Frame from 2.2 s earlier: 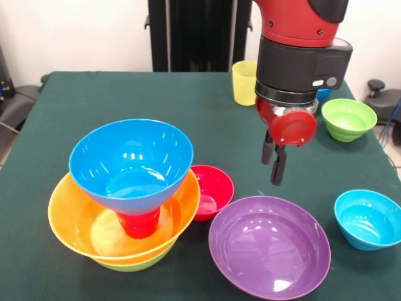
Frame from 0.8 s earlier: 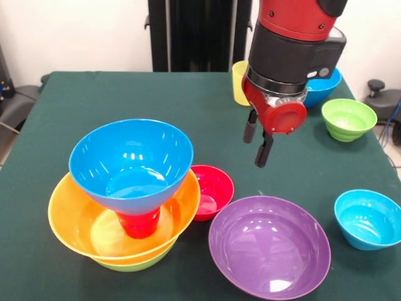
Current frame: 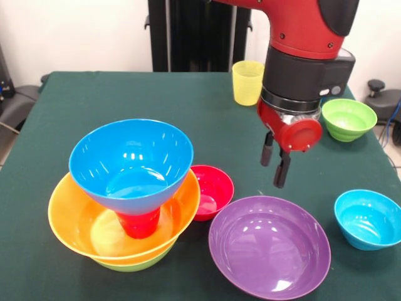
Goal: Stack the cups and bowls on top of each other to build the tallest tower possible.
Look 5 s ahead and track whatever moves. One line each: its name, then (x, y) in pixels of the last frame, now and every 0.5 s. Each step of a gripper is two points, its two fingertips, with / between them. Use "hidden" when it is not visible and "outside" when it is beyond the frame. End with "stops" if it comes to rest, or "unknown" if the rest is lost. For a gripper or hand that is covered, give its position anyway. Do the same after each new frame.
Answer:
shallow purple bowl: (269, 247) (269, 247) (269, 247) (269, 247) (269, 249) (269, 251) (268, 251) (268, 251) (268, 251) (269, 255) (270, 261)
gripper: (274, 183)/(264, 167) (279, 193)/(270, 177) (280, 206)/(270, 190) (271, 221)/(261, 204) (262, 231)/(253, 214) (262, 236)/(253, 219) (258, 237)/(248, 219) (253, 237)/(244, 219) (253, 237)/(244, 219) (253, 237)/(244, 219) (252, 230)/(251, 228)

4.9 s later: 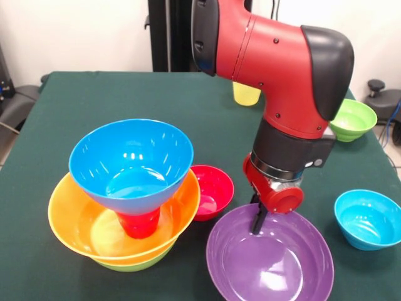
shallow purple bowl: (270, 260) (272, 266) (272, 267) (276, 263) (289, 251) (322, 221) (351, 193) (366, 159) (334, 105) (273, 53) (204, 11)
gripper: (251, 230)/(250, 227) (255, 232)/(254, 231) (254, 232)/(254, 231) (255, 230)/(255, 230) (263, 216)/(263, 216) (286, 180)/(286, 180) (322, 151)/(322, 151) (338, 120)/(338, 120) (311, 60)/(311, 60) (245, 14)/(245, 14) outside

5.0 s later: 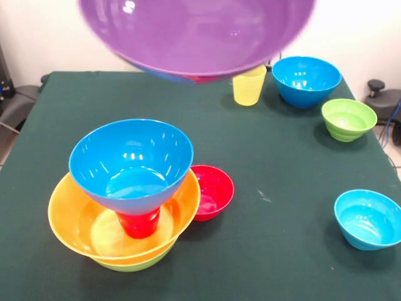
shallow purple bowl: (197, 6) (139, 30) (98, 85) (105, 113) (132, 118) (148, 108) (158, 99) (164, 98) (170, 101) (171, 103) (168, 105)
gripper: outside (81, 6)/(81, 6) (47, 64)/(47, 64) (61, 93)/(61, 93) (85, 100)/(85, 100) (96, 88)/(96, 88) (100, 75)/(100, 75) (108, 79)/(108, 79) (113, 84)/(113, 84) (121, 87)/(121, 87) (116, 89)/(116, 89)

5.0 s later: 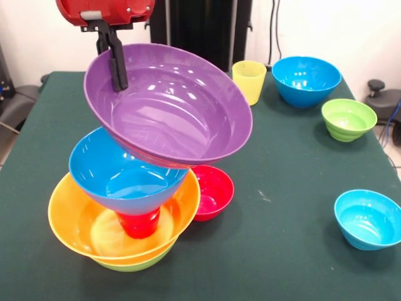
shallow purple bowl: (167, 105) (161, 120) (147, 138) (135, 148) (129, 149) (121, 150) (123, 146) (135, 128) (136, 105) (132, 87) (132, 87)
large blue bowl: (131, 166) (131, 166) (127, 164) (126, 163) (125, 163) (123, 163) (122, 162) (122, 158) (124, 155) stops
gripper: (116, 90)/(116, 90) (114, 104)/(114, 104) (108, 123)/(108, 123) (100, 132)/(100, 132) (95, 132)/(95, 132) (91, 132)/(91, 132) (91, 129)/(91, 129) (96, 112)/(96, 112) (93, 90)/(93, 90) (86, 73)/(86, 73) (84, 72)/(84, 72)

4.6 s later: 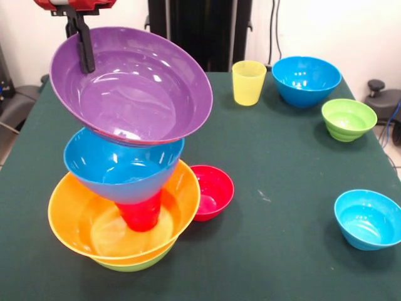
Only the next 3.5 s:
shallow purple bowl: (131, 87) (132, 87) (133, 87) (132, 87) (137, 94) (141, 101) (142, 103) (137, 122)
large blue bowl: (124, 156) (127, 157) (128, 158) (129, 158) (130, 159) (130, 159) (130, 159) (134, 155)
gripper: (85, 73)/(85, 73) (84, 73)/(84, 73) (87, 73)/(87, 73) (87, 73)/(87, 73) (91, 80)/(91, 80) (98, 89)/(98, 89) (98, 91)/(98, 91) (101, 93)/(97, 92)

